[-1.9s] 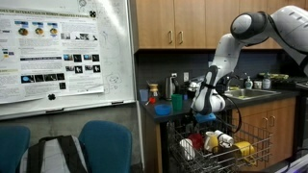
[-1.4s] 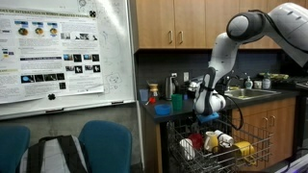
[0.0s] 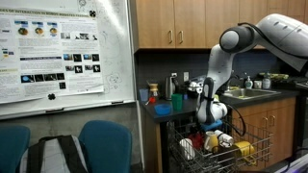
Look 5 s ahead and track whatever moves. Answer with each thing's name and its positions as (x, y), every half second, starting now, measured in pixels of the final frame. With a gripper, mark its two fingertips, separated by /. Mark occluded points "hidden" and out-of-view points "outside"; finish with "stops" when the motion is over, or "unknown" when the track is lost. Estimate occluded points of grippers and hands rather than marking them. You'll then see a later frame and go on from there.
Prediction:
gripper: (203, 133)/(194, 137) (204, 134)/(195, 138) (203, 136)/(195, 140) (203, 138)/(199, 139) (203, 138)/(202, 138) (202, 138)/(202, 138) (202, 138)/(202, 138) (202, 138)/(201, 138) (200, 139)/(199, 139) (197, 140)/(197, 140) (195, 141)/(195, 141)

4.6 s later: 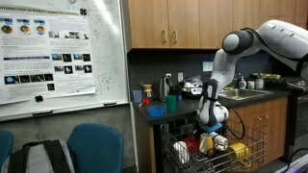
red plastic bowl: (192, 145) (192, 144) (192, 144) (192, 143) (191, 139) (186, 134) (182, 129) (175, 125) (168, 122) (159, 119) (150, 116)
gripper: (197, 140)/(196, 140) (195, 142)/(194, 142) (193, 139)/(193, 139) (195, 138)/(194, 138) (192, 135)/(192, 135) (189, 130)/(189, 130) (183, 125)/(183, 125) (178, 121)/(178, 121) (171, 119)/(171, 119) (162, 116)/(162, 116) (155, 113)/(155, 113)

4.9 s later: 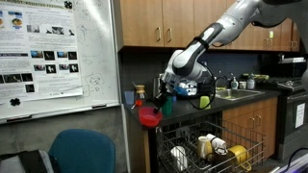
red plastic bowl: (150, 117) (150, 114) (147, 113) (144, 109) (142, 108) (143, 107) (144, 105) (147, 105) (150, 106) (151, 108) (150, 112)
gripper: (156, 113)/(155, 114) (157, 111)/(156, 111) (154, 110)/(154, 110) (151, 106)/(150, 106) (149, 105)/(149, 105) (149, 104)/(148, 104) (151, 101)/(150, 101) (155, 102)/(154, 102) (157, 102)/(157, 102) (159, 103)/(158, 103) (157, 107)/(157, 107)

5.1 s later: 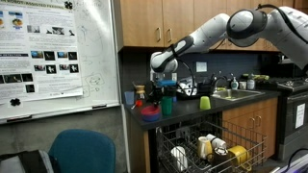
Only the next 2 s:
gripper: (157, 107)/(156, 108) (156, 105)/(150, 107) (155, 100)/(147, 102) (157, 95)/(149, 97) (171, 93)/(164, 95)

